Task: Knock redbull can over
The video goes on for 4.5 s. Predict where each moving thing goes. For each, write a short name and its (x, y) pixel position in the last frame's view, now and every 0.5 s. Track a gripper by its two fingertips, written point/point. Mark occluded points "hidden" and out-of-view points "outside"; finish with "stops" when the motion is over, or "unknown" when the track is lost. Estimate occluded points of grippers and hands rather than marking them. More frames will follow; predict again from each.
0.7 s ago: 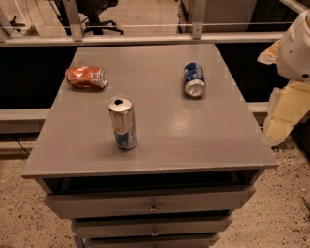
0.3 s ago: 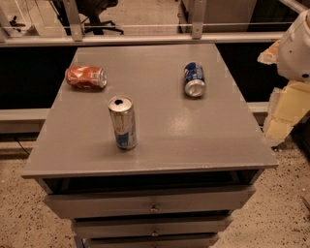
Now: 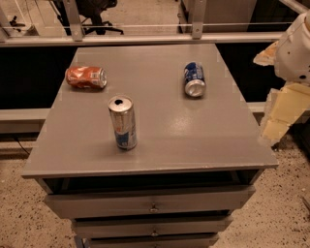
silver and blue Red Bull can: (123, 123) (123, 123) (123, 123) (123, 123) (123, 123) (123, 123) (120, 117) (114, 110) (111, 106) (111, 104)
robot gripper: (263, 142)/(254, 61) (222, 152)/(223, 78) (184, 156)/(193, 89) (152, 155)/(167, 95) (131, 151)/(151, 95) (119, 146)/(142, 92) (112, 134)/(136, 83) (109, 118)/(135, 71) (118, 103)/(144, 59) (127, 96)/(151, 51)

